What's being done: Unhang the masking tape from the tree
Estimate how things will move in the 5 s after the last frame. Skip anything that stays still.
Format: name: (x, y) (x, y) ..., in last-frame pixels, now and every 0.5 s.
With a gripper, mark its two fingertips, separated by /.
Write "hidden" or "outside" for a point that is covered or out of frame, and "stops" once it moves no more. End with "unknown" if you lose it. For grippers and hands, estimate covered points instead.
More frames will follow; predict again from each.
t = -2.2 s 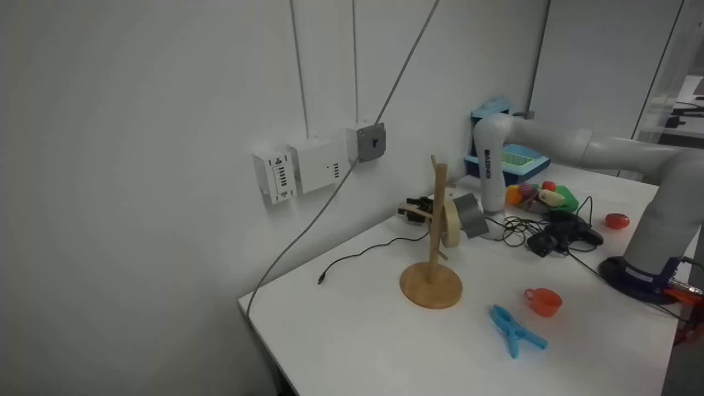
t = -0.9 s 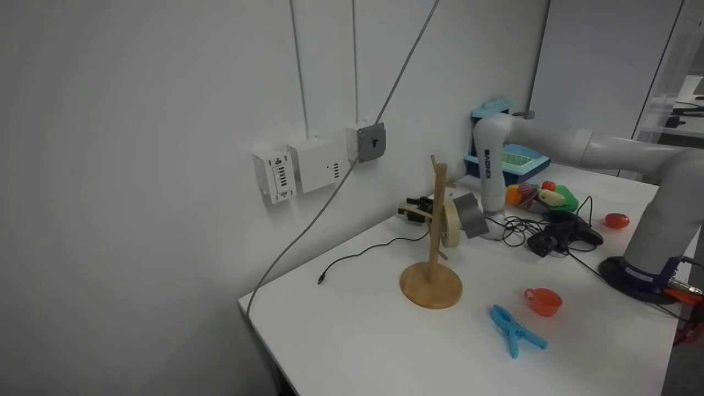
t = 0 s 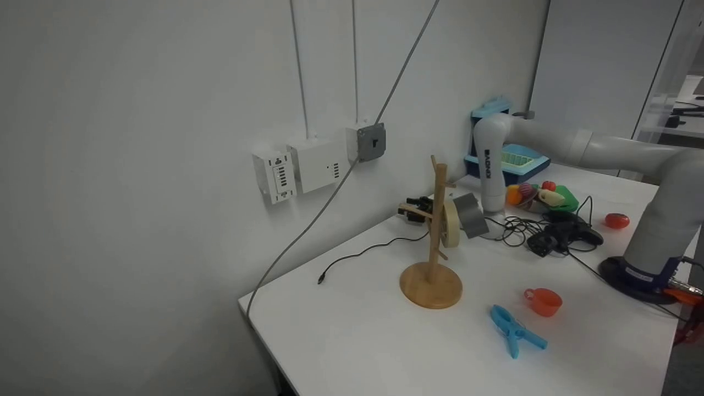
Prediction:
gripper: outside outside outside outside outside outside (657, 192)/(665, 215) (648, 192)/(655, 214) (655, 211)/(665, 237) (657, 226)/(672, 256) (631, 216)/(640, 247)

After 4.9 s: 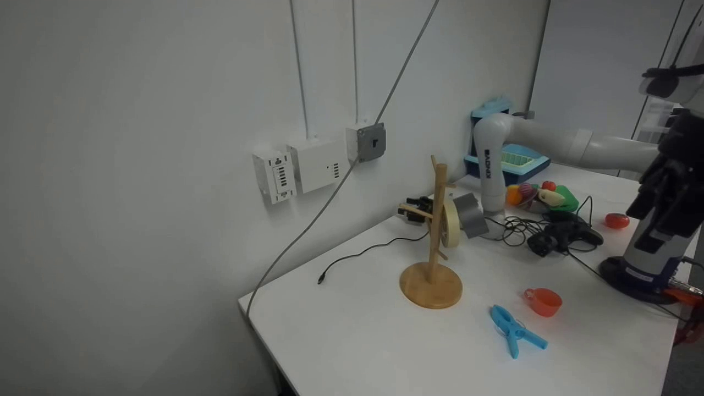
gripper: (634, 217)/(643, 248) (628, 215)/(636, 247) (629, 216)/(636, 248) (629, 215)/(636, 248) (633, 216)/(639, 249) (633, 217)/(639, 249) (592, 206)/(588, 235) (552, 210)/(540, 234) (544, 217)/(531, 240) (517, 225)/(505, 246) (516, 226)/(505, 247)

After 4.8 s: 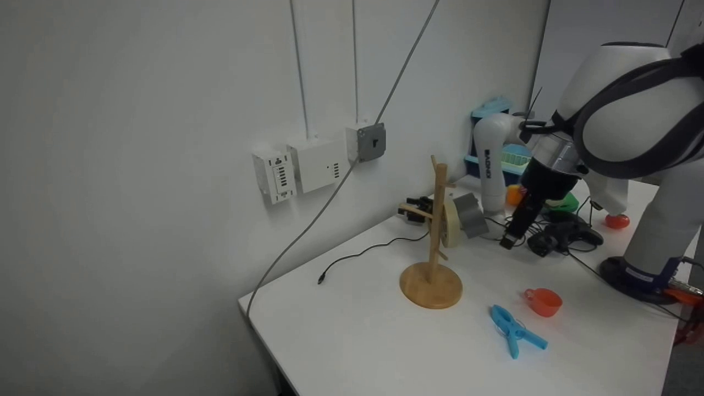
gripper: (517, 225)/(505, 246) (514, 225)/(503, 246) (507, 217)/(495, 236) (494, 216)/(483, 233) (485, 217)/(475, 233) (483, 217)/(472, 233) (483, 218)/(473, 234) (466, 216)/(457, 234) (469, 219)/(462, 235) (482, 220)/(474, 236) (479, 222)/(471, 238)

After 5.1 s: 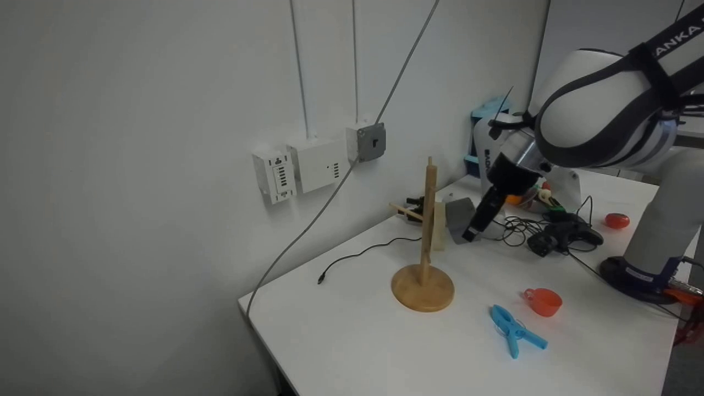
gray tape roll: (463, 220) (462, 221) (460, 224) (460, 224) (471, 223) (487, 221) (515, 217) (543, 225) (538, 236) (509, 247) (493, 256)
gripper: (475, 223)/(467, 239) (469, 228)/(462, 243) (463, 233)/(460, 239) (463, 234)/(461, 238) (472, 234)/(470, 237) (489, 233)/(488, 236) (520, 227)/(519, 231) (553, 226)/(551, 230) (535, 266)/(532, 270) (496, 260)/(493, 264) (491, 264)/(488, 268)

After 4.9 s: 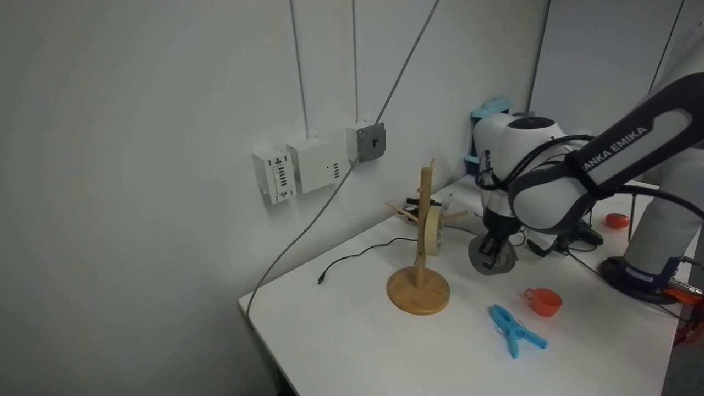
gray tape roll: (492, 254) (498, 260) (510, 268) (507, 286) stops
orange plastic cup: (544, 301) (544, 301) (544, 301) (554, 306) (560, 311) stops
gripper: (490, 263)/(488, 266) (497, 269)/(494, 272) (509, 276)/(506, 280) (515, 279)/(509, 289) (517, 270)/(503, 292) (511, 261)/(497, 283) (513, 248)/(499, 271) (519, 234)/(505, 258) (523, 229)/(505, 254) (534, 242)/(512, 266) (542, 247)/(518, 271)

